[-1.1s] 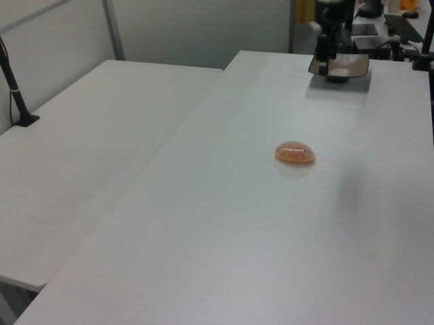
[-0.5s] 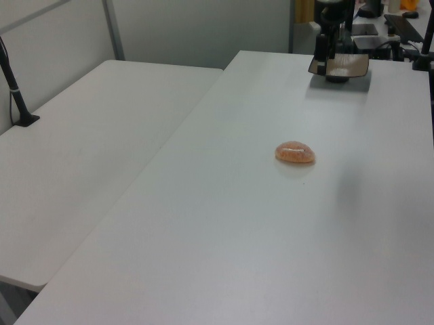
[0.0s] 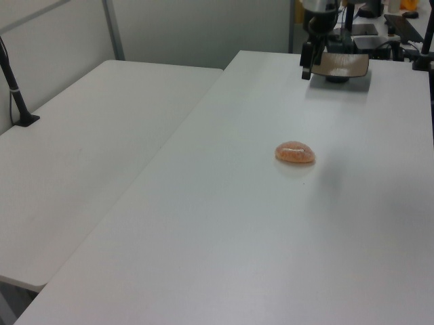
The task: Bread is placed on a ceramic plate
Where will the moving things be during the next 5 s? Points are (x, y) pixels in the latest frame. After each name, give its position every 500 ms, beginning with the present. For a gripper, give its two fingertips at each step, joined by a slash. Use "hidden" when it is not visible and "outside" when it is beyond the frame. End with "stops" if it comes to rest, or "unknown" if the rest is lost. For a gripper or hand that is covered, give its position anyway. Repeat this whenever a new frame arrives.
bread roll: (295, 152) (295, 152) (295, 152) (295, 153) (295, 153) (293, 148) (291, 120) (303, 85) (319, 65) (329, 62) (330, 63)
gripper: (316, 66)/(306, 79) (305, 95)/(296, 110) (302, 124)/(295, 140) (294, 142)/(288, 159) (295, 145)/(290, 160) (291, 148)/(288, 156) (291, 119)/(287, 126) (299, 79)/(294, 85) (321, 58)/(315, 63) (332, 59)/(325, 61) (333, 61)/(325, 63)

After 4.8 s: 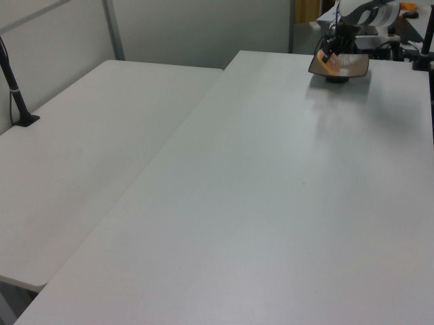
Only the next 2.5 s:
bread roll: (330, 62) (331, 64) (346, 63) (338, 65) (345, 65) (345, 66)
gripper: (332, 60)/(325, 62) (335, 61)/(326, 63) (340, 58)/(323, 63) (337, 53)/(319, 58) (336, 45)/(322, 51) (344, 35)/(334, 44)

